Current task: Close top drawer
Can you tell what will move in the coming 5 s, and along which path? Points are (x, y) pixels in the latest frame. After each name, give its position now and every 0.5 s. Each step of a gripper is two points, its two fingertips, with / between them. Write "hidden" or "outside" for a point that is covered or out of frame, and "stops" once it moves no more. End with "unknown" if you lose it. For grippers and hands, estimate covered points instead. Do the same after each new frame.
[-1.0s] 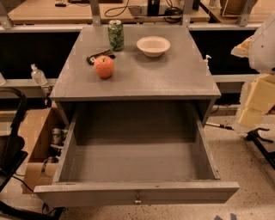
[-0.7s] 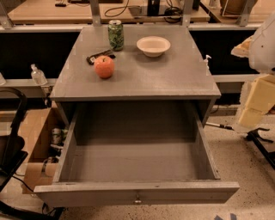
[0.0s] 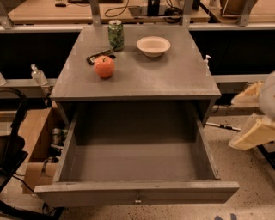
gray wooden drawer: (137, 153) (137, 153) (137, 153) (137, 153) (137, 153) (137, 153) (137, 153) (136, 144) (136, 140) (136, 135) (137, 129)
robot gripper with yellow fingers: (232, 102)/(230, 145) (233, 152)/(232, 168) (232, 196)/(235, 204) (223, 200)/(225, 206) (214, 204)/(215, 209) (204, 205)/(205, 210) (192, 200)/(193, 205) (187, 188)/(188, 194) (186, 185)/(187, 191) (181, 177)/(182, 181) (177, 168)/(177, 172)

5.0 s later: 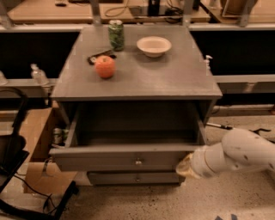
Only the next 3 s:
gray wooden drawer: (137, 129) (136, 123) (136, 120) (136, 119) (136, 115) (136, 111) (136, 108)
robot gripper with yellow fingers: (177, 168)/(177, 172) (173, 162)/(173, 167) (168, 156)/(169, 160) (169, 151)/(169, 155) (170, 146)/(171, 149) (171, 139)/(171, 143) (171, 131)/(172, 134)

